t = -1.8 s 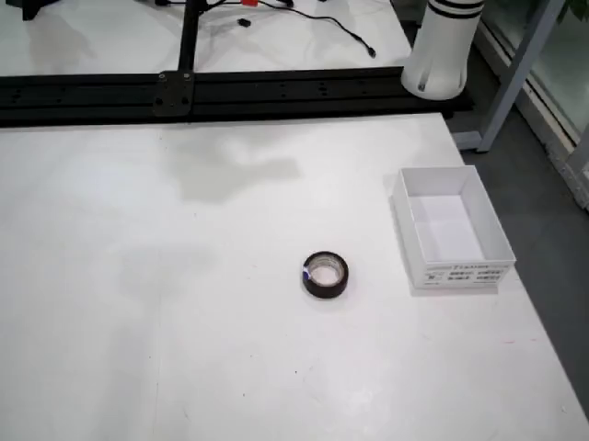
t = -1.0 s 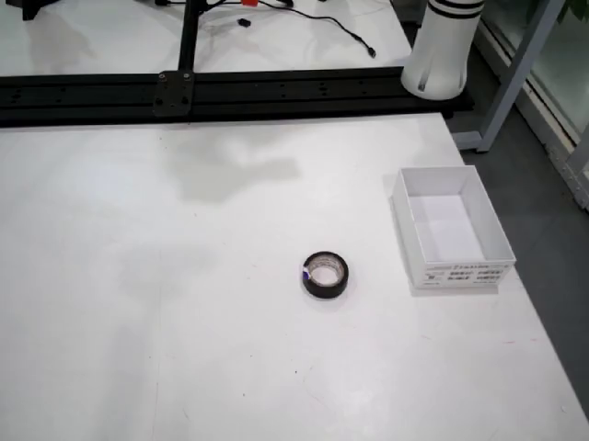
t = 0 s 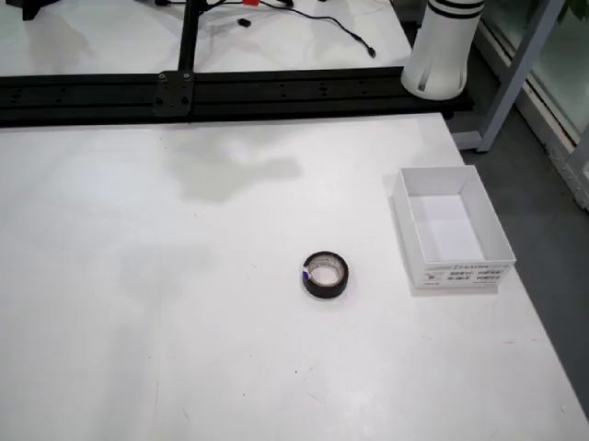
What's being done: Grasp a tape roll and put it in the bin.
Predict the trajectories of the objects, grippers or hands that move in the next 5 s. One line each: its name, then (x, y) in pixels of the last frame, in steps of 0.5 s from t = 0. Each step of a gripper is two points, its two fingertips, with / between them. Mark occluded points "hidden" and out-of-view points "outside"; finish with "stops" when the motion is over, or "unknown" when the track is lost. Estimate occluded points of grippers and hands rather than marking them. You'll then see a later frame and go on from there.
black tape roll: (326, 275) (326, 275) (326, 275) (326, 275) (326, 275) (326, 275) (326, 275) (326, 275) (328, 279) (331, 283) (333, 284)
red two-finger gripper: (248, 2)/(251, 5) (255, 2)/(260, 4) (261, 50)/(272, 53) (295, 106)/(311, 109) (302, 153)/(318, 159) (308, 199)/(326, 209) (306, 227)/(322, 238) (304, 243)/(321, 255) (309, 255)/(324, 265) (314, 266)/(327, 273) (317, 268)/(326, 274)

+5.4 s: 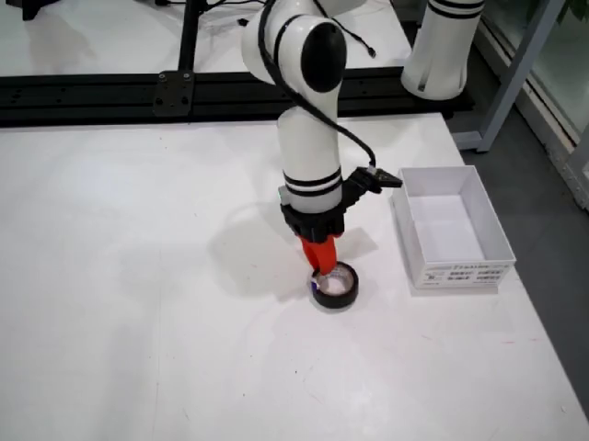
black tape roll: (335, 285) (324, 278) (379, 220) (430, 166) (458, 145) (452, 166) (455, 185) (429, 205) (422, 209) stops
red two-finger gripper: (318, 270)/(325, 274) (307, 262)/(315, 267) (357, 206)/(365, 211) (405, 156)/(412, 160) (431, 138)/(439, 140) (427, 157)/(434, 161) (431, 177)/(438, 180) (429, 190)/(438, 192) (410, 159)/(419, 160) (388, 116)/(395, 117) (295, 70)/(299, 71)

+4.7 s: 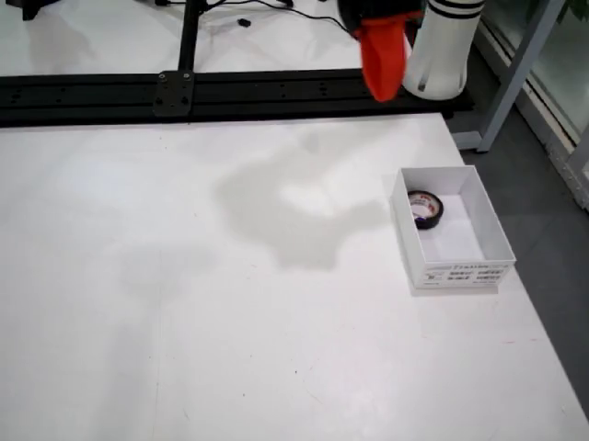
red two-finger gripper: (379, 99)/(386, 100) (239, 51)/(242, 52) (144, 6)/(146, 8) outside outside outside (216, 1)/(220, 3) outside outside outside (223, 0)/(225, 2)

